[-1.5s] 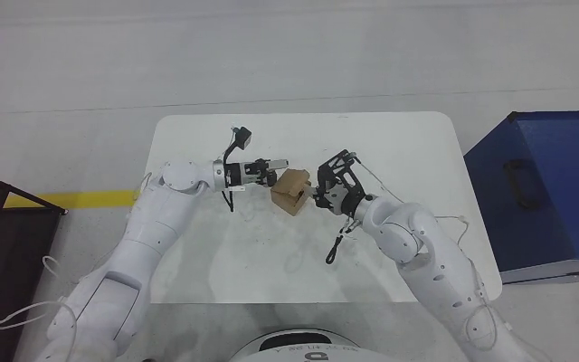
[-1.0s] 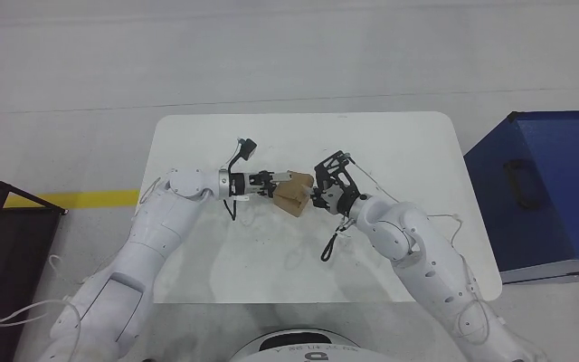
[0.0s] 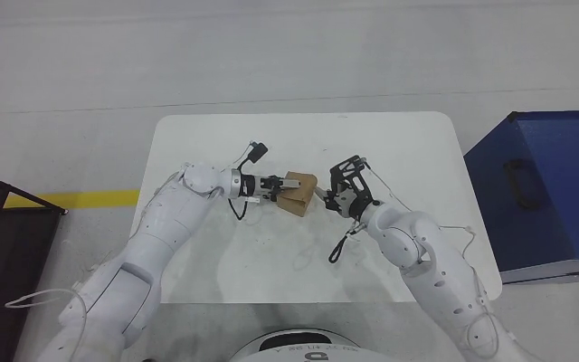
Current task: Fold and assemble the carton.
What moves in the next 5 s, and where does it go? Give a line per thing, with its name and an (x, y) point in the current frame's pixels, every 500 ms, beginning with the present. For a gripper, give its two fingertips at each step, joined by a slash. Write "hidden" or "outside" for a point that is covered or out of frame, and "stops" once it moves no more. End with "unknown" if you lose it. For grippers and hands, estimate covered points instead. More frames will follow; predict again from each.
robot's right gripper: (311, 191)/(331, 180) (309, 191)/(329, 179) (306, 192)/(326, 180) (302, 195)/(322, 183) (300, 197)/(322, 183) (305, 202)/(333, 186) (311, 199)/(338, 184) (314, 193)/(341, 179) (305, 198)/(332, 181) (309, 195)/(337, 179) (313, 194)/(341, 180)

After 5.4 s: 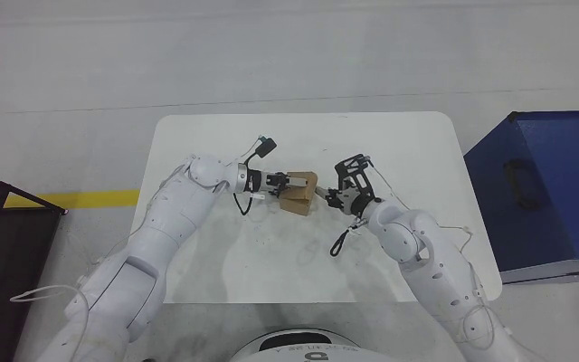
robot's right gripper: (311, 191)/(339, 178) (315, 189)/(343, 176) (304, 191)/(332, 176) (303, 193)/(329, 180) (303, 198)/(327, 185) (302, 202)/(325, 188) (304, 209)/(329, 192) (313, 189)/(349, 176) (305, 202)/(341, 182) (305, 203)/(339, 185) (318, 180)/(352, 175)

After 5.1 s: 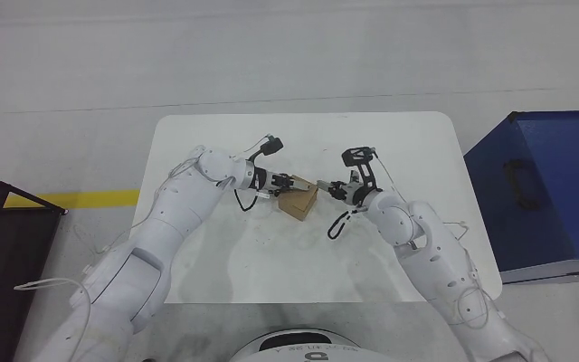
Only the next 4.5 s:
small brown cardboard carton: (298, 198) (290, 205) (290, 201) (290, 202) (291, 201) (291, 201) (286, 203) (283, 204) (284, 205) (297, 191)
robot's left gripper: (283, 189)/(310, 186) (283, 188)/(309, 185) (275, 157)/(295, 150) (272, 148)/(283, 140) (269, 146)/(274, 134) (269, 146)/(274, 134) (269, 146)/(274, 134) (267, 178)/(272, 162) (261, 243)/(269, 207) (289, 214)/(314, 186)
robot's right gripper: (315, 184)/(350, 177) (308, 187)/(344, 175) (308, 194)/(342, 180) (297, 185)/(311, 178) (292, 188)/(292, 187) (294, 185)/(294, 185) (307, 181)/(307, 181) (316, 172)/(317, 172) (322, 176)/(323, 176) (339, 173)/(339, 173)

